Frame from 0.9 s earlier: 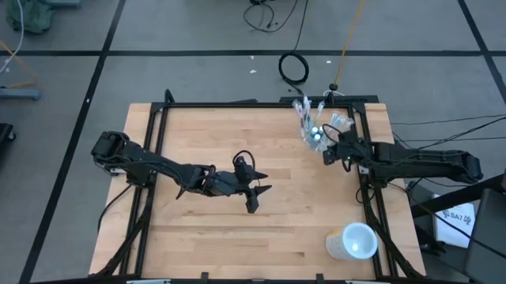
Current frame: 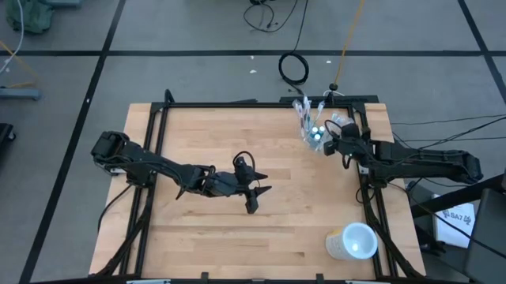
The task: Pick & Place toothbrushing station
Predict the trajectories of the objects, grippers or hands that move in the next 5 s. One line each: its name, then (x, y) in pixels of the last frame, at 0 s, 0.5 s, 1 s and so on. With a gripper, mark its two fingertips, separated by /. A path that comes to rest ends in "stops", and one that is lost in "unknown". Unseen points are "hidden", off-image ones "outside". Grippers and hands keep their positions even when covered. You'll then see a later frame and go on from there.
robot's left gripper: (268, 177)/(272, 186) (268, 177)/(272, 186) (267, 177)/(271, 187) (267, 177)/(271, 187) (267, 177)/(271, 187) (267, 177)/(271, 187) (268, 173)/(271, 183) (265, 172)/(268, 183) (228, 144)/(232, 154) (204, 149)/(206, 160) (201, 159)/(202, 169)
robot's right gripper: (333, 131)/(338, 129) (329, 132)/(337, 129) (326, 128)/(337, 122) (324, 128)/(334, 123) (328, 126)/(336, 122) (339, 112)/(342, 111) (339, 108)/(339, 108) (337, 110)/(337, 110) (312, 142)/(312, 142) (313, 143)/(313, 143) (313, 151)/(313, 151)

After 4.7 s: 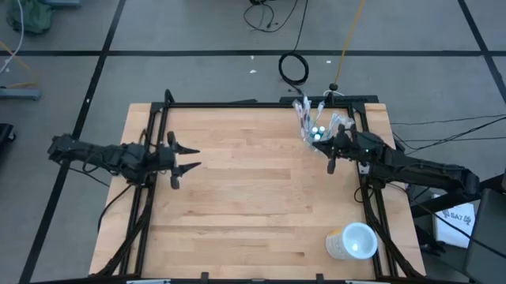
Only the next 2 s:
robot's right gripper: (313, 143)/(313, 143) (315, 150)/(315, 150) (312, 160)/(312, 160) (311, 166)/(311, 166) (312, 175)/(312, 175)

